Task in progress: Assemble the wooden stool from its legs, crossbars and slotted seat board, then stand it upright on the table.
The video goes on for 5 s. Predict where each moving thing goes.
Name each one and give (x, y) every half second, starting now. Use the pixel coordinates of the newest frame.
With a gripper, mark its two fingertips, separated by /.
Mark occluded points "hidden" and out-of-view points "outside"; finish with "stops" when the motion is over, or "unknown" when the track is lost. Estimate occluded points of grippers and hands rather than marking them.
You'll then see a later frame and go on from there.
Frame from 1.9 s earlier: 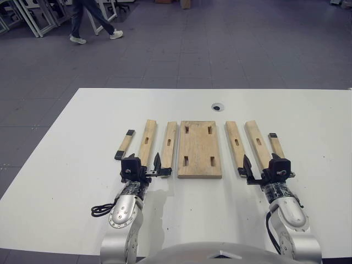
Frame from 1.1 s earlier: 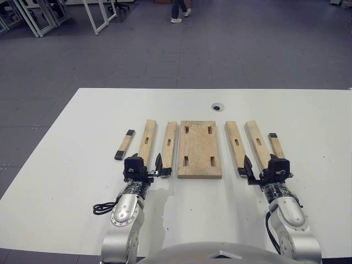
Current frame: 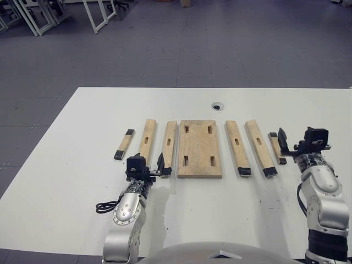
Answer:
short wooden crossbar with black ends: (277, 148) (277, 148) (277, 148) (277, 148) (280, 145) (273, 128) (194, 127) (186, 137) (183, 136) (162, 129) (138, 125)
left gripper: (139, 153)/(162, 152) (139, 153)/(162, 153) (140, 154)/(162, 154) (139, 156)/(162, 155) (141, 153)/(163, 154) (157, 141)/(173, 144) (178, 123)/(184, 119) (177, 122)/(183, 115) (174, 119)/(178, 116) (150, 110)/(156, 107) (129, 107)/(135, 107)
right gripper: (280, 128)/(308, 127) (282, 141)/(306, 142) (272, 153)/(294, 154) (272, 158)/(291, 158) (277, 152)/(288, 151) (272, 137)/(282, 135) (199, 139)/(208, 132) (191, 150)/(199, 142) (194, 150)/(204, 142) (211, 152)/(227, 140) (213, 157)/(232, 145)

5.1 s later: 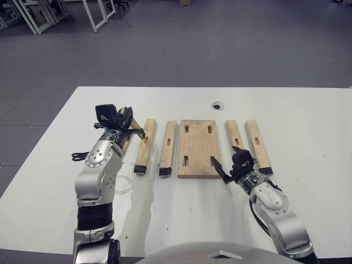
short wooden crossbar with black ends: (134, 124) (137, 128) (138, 129) (139, 131) (142, 134) (144, 138) (144, 138) (144, 137) (149, 135) stops
slotted wooden leg with black tip: (146, 147) (145, 146) (145, 147) (145, 148) (148, 151) (151, 154) stops
left gripper: (125, 107)/(131, 107) (130, 112)/(136, 112) (132, 113)/(137, 113) (134, 115)/(139, 115) (136, 119)/(141, 119) (131, 124)/(148, 129) (125, 103)/(147, 102) (119, 74)/(141, 73) (119, 77)/(144, 76) (128, 103)/(152, 103) (140, 164)/(159, 166)

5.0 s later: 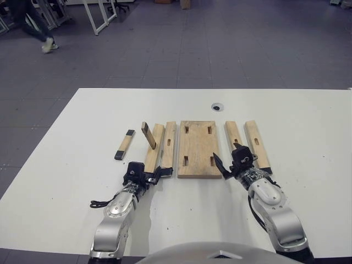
short wooden crossbar with black ends: (149, 136) (147, 122) (144, 57) (186, 73) (195, 80) (208, 80) (219, 78) (221, 76) (219, 82) (212, 105) (205, 112)
slotted wooden leg with black tip: (153, 152) (158, 139) (174, 76) (222, 83) (231, 94) (241, 96) (250, 95) (251, 93) (248, 98) (238, 115) (230, 118)
slotted wooden leg with black tip: (169, 149) (169, 149) (168, 148) (168, 148) (168, 148) (168, 148) (168, 148) (168, 148) (167, 148) (162, 147) (158, 146)
wooden seat board with four slots: (199, 148) (199, 148) (199, 148) (199, 148) (199, 148) (199, 148) (199, 148) (199, 148) (196, 151) (183, 163) (175, 168)
left gripper: (140, 164)/(159, 166) (149, 154)/(160, 154) (167, 103)/(172, 100) (196, 122)/(201, 120) (200, 133)/(203, 131) (188, 135)/(196, 147) (179, 135)/(188, 159) (181, 138)/(187, 161) (180, 144)/(183, 167) (169, 155)/(165, 178) (160, 162)/(155, 183)
right gripper: (213, 152)/(233, 143) (217, 135)/(236, 129) (207, 116)/(212, 121) (205, 96)/(201, 103) (208, 103)/(204, 107) (219, 103)/(216, 106) (228, 101)/(227, 103) (229, 98)/(228, 100) (227, 104)/(227, 106) (219, 122)/(224, 122) (213, 127)/(219, 123)

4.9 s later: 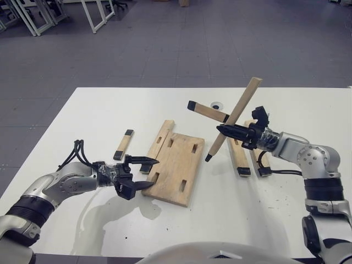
short wooden crossbar with black ends: (209, 112) (191, 109) (185, 112) (185, 115) (193, 118) (200, 122) (197, 126) (193, 127) stops
slotted wooden leg with black tip: (233, 119) (216, 112) (211, 115) (211, 117) (218, 121) (226, 124) (224, 126) (220, 127) stops
wooden seat board with four slots: (175, 168) (175, 168) (176, 169) (178, 170) (184, 172) (190, 174) stops
left gripper: (159, 162)/(155, 183) (160, 161)/(156, 182) (162, 160)/(158, 181) (166, 160)/(162, 182) (174, 161)/(172, 184) (182, 162)/(181, 186) (187, 163)/(188, 187) (189, 162)/(190, 187) (188, 161)/(191, 186) (185, 160)/(190, 185) (183, 160)/(190, 184)
right gripper: (216, 127)/(222, 125) (200, 125)/(207, 118) (196, 128)/(202, 118) (196, 131)/(203, 120) (203, 135)/(209, 125) (210, 139)/(215, 130) (209, 143)/(214, 132) (206, 144)/(211, 132) (221, 132)/(230, 122) (247, 114)/(262, 106) (247, 96)/(263, 93)

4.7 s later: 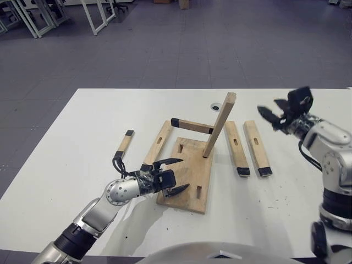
slotted wooden leg with black tip: (219, 126) (220, 126) (220, 126) (220, 126) (220, 125) (221, 122) (221, 120) stops
wooden seat board with four slots: (188, 174) (188, 174) (189, 174) (188, 174) (190, 174) (196, 174) (200, 174) (203, 174) stops
slotted wooden leg with black tip: (258, 148) (258, 148) (258, 148) (258, 148) (258, 148) (258, 148) (258, 148) (269, 135) (235, 73) (192, 72) (185, 95)
left gripper: (183, 160)/(190, 184) (184, 160)/(190, 184) (184, 160)/(191, 184) (161, 157)/(175, 176) (149, 159)/(165, 176) (161, 169)/(172, 190) (170, 178)/(180, 202) (168, 174)/(179, 195) (169, 140)/(177, 145) (185, 125)/(191, 122) (186, 125)/(190, 123)
right gripper: (257, 107)/(274, 100) (240, 89)/(255, 88) (223, 72)/(235, 75) (228, 127)/(241, 124) (240, 169)/(255, 163) (253, 162)/(271, 161) (255, 162)/(272, 162) (266, 148)/(282, 146) (247, 111)/(262, 106) (217, 117)/(226, 110) (209, 132)/(216, 122)

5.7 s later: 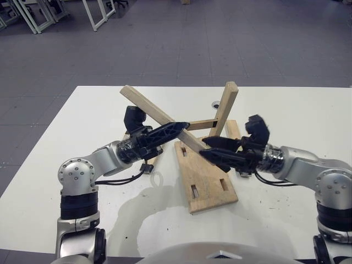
slotted wooden leg with black tip: (222, 118) (220, 117) (218, 116) (216, 115) (214, 115) (214, 115) (216, 115) (216, 116) (218, 116) (220, 116) (223, 116)
slotted wooden leg with black tip: (174, 129) (166, 130) (157, 132) (153, 133) (156, 132) (160, 129) (161, 127) (167, 128) (169, 129) (171, 128) (172, 127)
left gripper: (186, 127)/(190, 124) (178, 129)/(183, 130) (171, 131)/(177, 135) (167, 132)/(173, 139) (168, 131)/(175, 139) (171, 130)/(177, 138) (172, 128)/(178, 137) (176, 129)/(182, 139) (177, 130)/(184, 140) (179, 130)/(185, 140) (180, 129)/(187, 139)
right gripper: (199, 152)/(202, 140) (211, 166)/(217, 152) (222, 180)/(233, 165) (231, 188)/(243, 172) (233, 187)/(244, 171) (229, 185)/(241, 170) (226, 183)/(238, 168) (222, 183)/(234, 168) (228, 146)/(243, 137) (227, 127)/(244, 121) (221, 128)/(237, 118)

